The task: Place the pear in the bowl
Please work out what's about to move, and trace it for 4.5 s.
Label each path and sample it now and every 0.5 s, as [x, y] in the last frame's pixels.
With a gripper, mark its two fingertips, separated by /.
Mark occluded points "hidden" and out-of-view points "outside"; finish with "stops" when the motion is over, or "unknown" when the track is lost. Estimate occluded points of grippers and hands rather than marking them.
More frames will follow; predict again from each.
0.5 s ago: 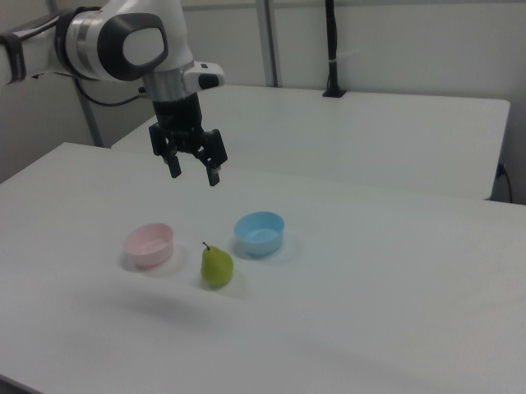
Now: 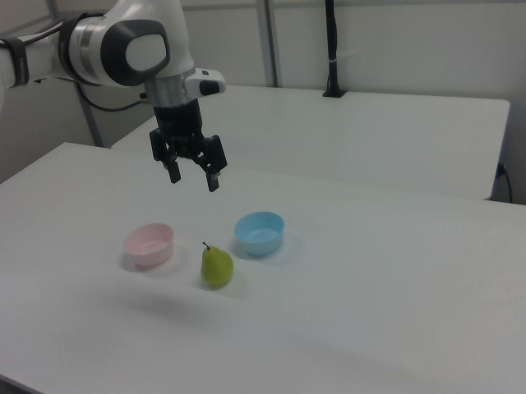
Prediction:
green pear: [217, 266] [217, 266] [217, 266] [213, 258] [206, 243] [198, 229] [167, 223] [148, 227] [147, 234] [145, 237]
gripper: [214, 188]/[179, 181] [211, 198]/[177, 191] [217, 232]/[184, 226] [228, 253]/[195, 250] [226, 264]/[199, 263] [225, 241]/[199, 241] [179, 216]/[154, 216] [160, 233]/[136, 233] [166, 226]/[134, 227] [192, 194]/[159, 189]

